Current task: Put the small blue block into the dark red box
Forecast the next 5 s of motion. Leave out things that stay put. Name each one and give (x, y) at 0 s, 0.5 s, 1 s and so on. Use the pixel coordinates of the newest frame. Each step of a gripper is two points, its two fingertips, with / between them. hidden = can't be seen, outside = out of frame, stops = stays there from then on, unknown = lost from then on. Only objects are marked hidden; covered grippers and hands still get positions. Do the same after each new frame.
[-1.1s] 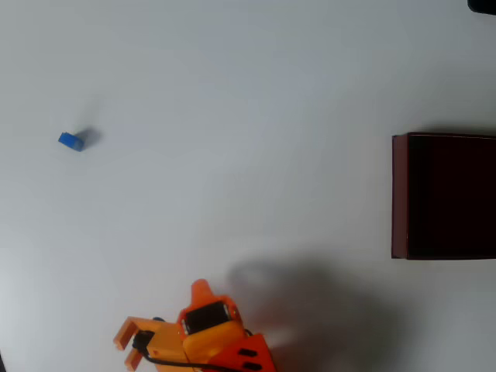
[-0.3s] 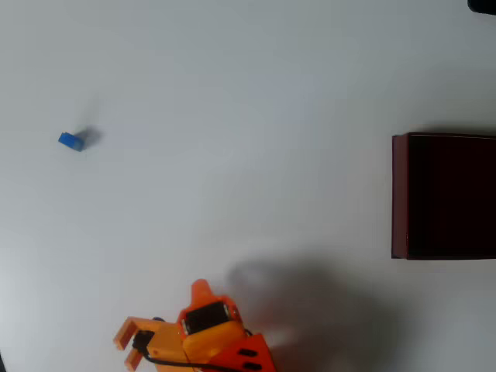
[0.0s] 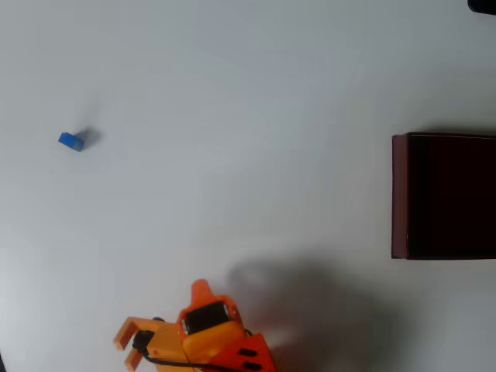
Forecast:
gripper: (202, 292)/(202, 292) (197, 291)/(202, 275) (158, 275)/(173, 253) (78, 216)/(93, 192) (48, 170)/(63, 144) (50, 159)/(65, 129) (62, 163)/(77, 132) (68, 159)/(84, 130) (66, 156)/(83, 128) (66, 155)/(69, 150) (117, 152)/(120, 146)

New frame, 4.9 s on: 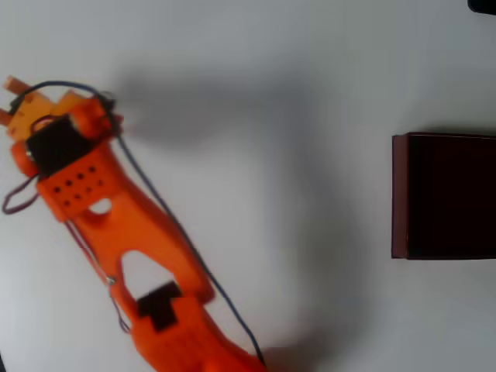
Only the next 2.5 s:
gripper: (94, 149)/(97, 143) (302, 229)/(307, 224) (438, 248)/(444, 245) (432, 234)/(459, 217) (299, 245)/(300, 244) (205, 287)/(205, 287)

